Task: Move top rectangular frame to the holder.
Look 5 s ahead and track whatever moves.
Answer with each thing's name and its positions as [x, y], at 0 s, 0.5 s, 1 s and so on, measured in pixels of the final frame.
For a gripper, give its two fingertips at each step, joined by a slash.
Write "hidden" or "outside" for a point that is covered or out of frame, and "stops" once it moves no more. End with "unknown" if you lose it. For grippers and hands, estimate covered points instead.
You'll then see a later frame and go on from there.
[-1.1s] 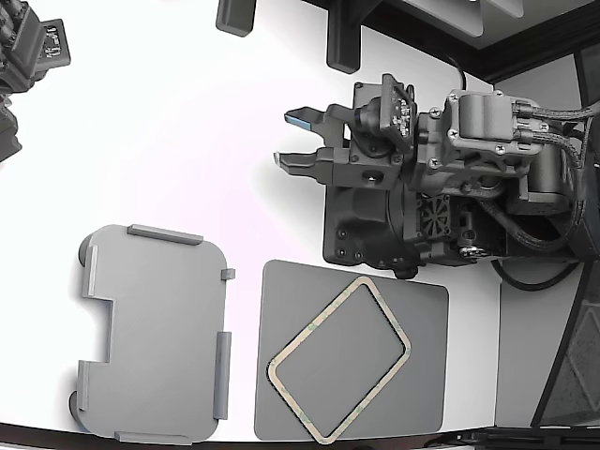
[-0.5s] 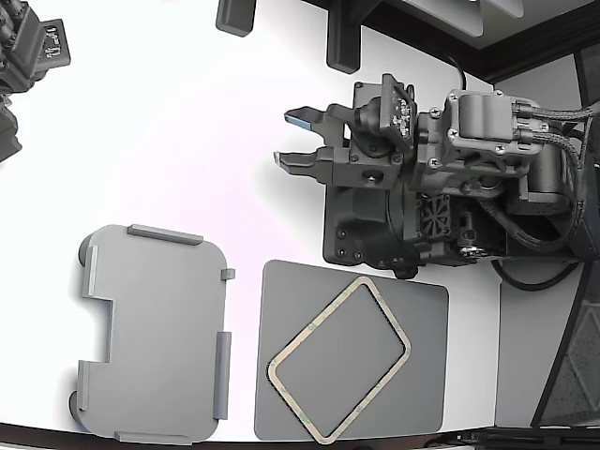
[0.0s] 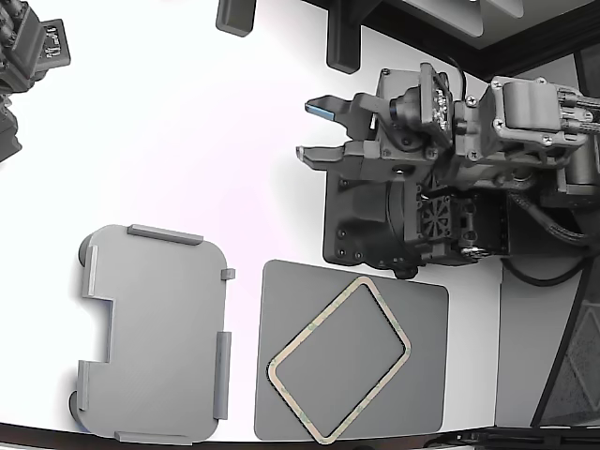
beige rectangular frame: [339, 360] [339, 360] [339, 360] [339, 360] [339, 360] [339, 360] [339, 360] [339, 360] [339, 360] [339, 364] [334, 401]
robot gripper: [306, 105]/[298, 152] [318, 216]/[318, 266] [320, 299]/[328, 339] [314, 322]/[327, 354] [309, 324]/[328, 352] [308, 322]/[328, 347] [310, 320]/[329, 343] [312, 320]/[326, 337] [316, 323]/[322, 330] [317, 326]/[321, 330] [315, 351]/[317, 356]

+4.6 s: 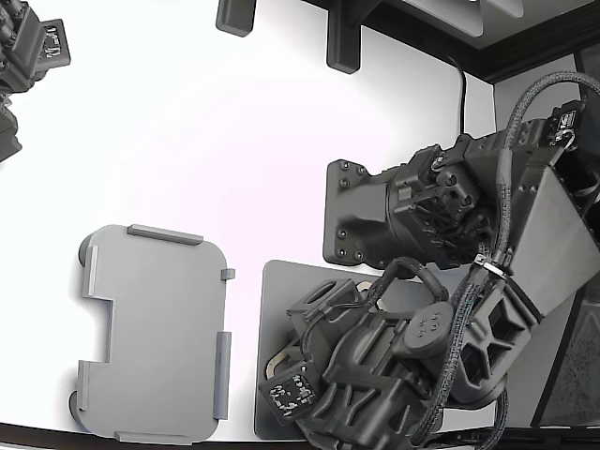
beige rectangular frame: [339, 365] [333, 410] [272, 440] [197, 394] [170, 353] [165, 346] [161, 338] [159, 335] stops
robot gripper: [317, 327]/[321, 331] [315, 357]/[317, 362] [273, 372]/[272, 377] [233, 344]/[230, 348] [222, 319]/[220, 324] [218, 312]/[216, 317] [213, 305]/[212, 309] [211, 301]/[209, 306] [209, 300]/[207, 305] [213, 287]/[209, 294] [230, 224]/[221, 243]

